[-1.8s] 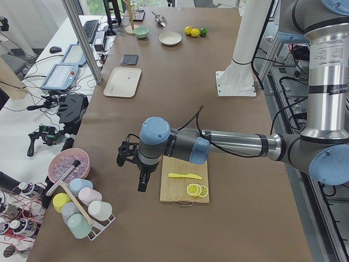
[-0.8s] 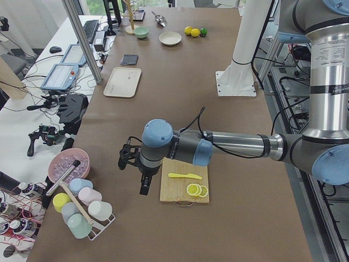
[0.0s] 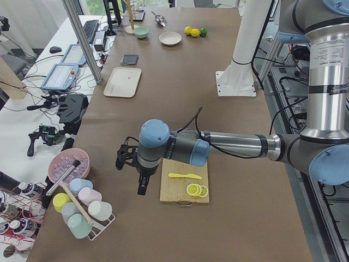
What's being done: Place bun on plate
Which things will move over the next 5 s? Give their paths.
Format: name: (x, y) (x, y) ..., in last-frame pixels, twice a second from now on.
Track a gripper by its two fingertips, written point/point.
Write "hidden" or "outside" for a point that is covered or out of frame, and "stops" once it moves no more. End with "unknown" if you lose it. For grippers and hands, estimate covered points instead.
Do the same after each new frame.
robot's left gripper: (141, 191)/(146, 171) (140, 190)/(144, 169) (140, 188)/(145, 168) (141, 188)/(146, 168) (139, 187)/(145, 167) (138, 186)/(144, 166) (135, 183)/(142, 164) (134, 181)/(141, 162) (134, 180)/(141, 161) stops
robot's right gripper: (172, 9)/(173, 5) (172, 9)/(174, 5) (173, 9)/(174, 5) (172, 9)/(173, 5) (171, 9)/(173, 5) (170, 9)/(171, 5) (166, 14)/(165, 10) (163, 24)/(162, 20) (167, 30)/(166, 27) (172, 34)/(170, 31) (174, 36)/(173, 32)

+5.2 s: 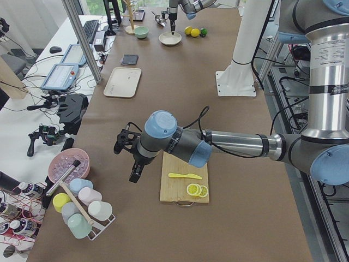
round cream plate: (170, 38) (173, 38) (168, 38) (162, 38) (164, 52) (170, 72) (173, 80) stops
robot's left gripper: (132, 178)/(139, 159) (132, 178)/(139, 158) (132, 178)/(139, 158) (132, 178)/(140, 159) (133, 180)/(140, 160) (138, 166)/(143, 147) (146, 151)/(149, 134) (155, 145)/(157, 130) (162, 145)/(164, 131) (171, 151)/(172, 137) (174, 152)/(175, 141)
robot's right gripper: (174, 36)/(173, 34) (173, 35)/(173, 35) (170, 28)/(170, 28) (163, 30)/(163, 30) (164, 55)/(164, 54) (171, 68)/(171, 68) (174, 73)/(174, 73) (175, 73)/(175, 72) (168, 62)/(169, 59) (161, 52)/(163, 50) (157, 47)/(160, 45)

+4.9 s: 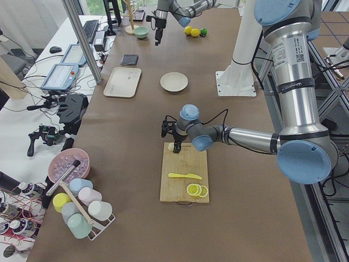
small pale bun: (174, 147) (174, 147) (174, 146) (170, 136) (169, 113) (169, 85) (170, 80) stops
robot's left gripper: (174, 152)/(175, 140) (173, 152)/(174, 142) (173, 149)/(173, 145) (172, 141)/(172, 139) (159, 113)/(159, 111) (164, 85)/(164, 83) (170, 77)/(170, 76) (170, 81)/(170, 79) (173, 82)/(173, 76) (164, 80)/(165, 70) (129, 106)/(134, 96)
robot's right gripper: (158, 47)/(160, 46) (157, 46)/(159, 45) (157, 47)/(159, 45) (157, 46)/(159, 44) (158, 45)/(160, 44) (159, 45)/(161, 43) (158, 40)/(160, 37) (157, 36)/(159, 32) (157, 32)/(159, 28) (163, 22)/(164, 18) (172, 14)/(172, 10)

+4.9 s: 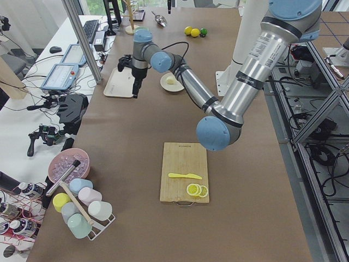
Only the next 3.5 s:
robot's left gripper: (134, 100)/(138, 90) (114, 145)/(121, 130) (116, 169)/(123, 152) (118, 184)/(127, 165) (123, 189)/(131, 171) (123, 189)/(131, 170) (125, 191)/(133, 172) (127, 191)/(135, 172)
robot's right gripper: (171, 15)/(171, 11) (175, 10)/(174, 6) (171, 3)/outside (170, 1)/outside (171, 2)/outside stops

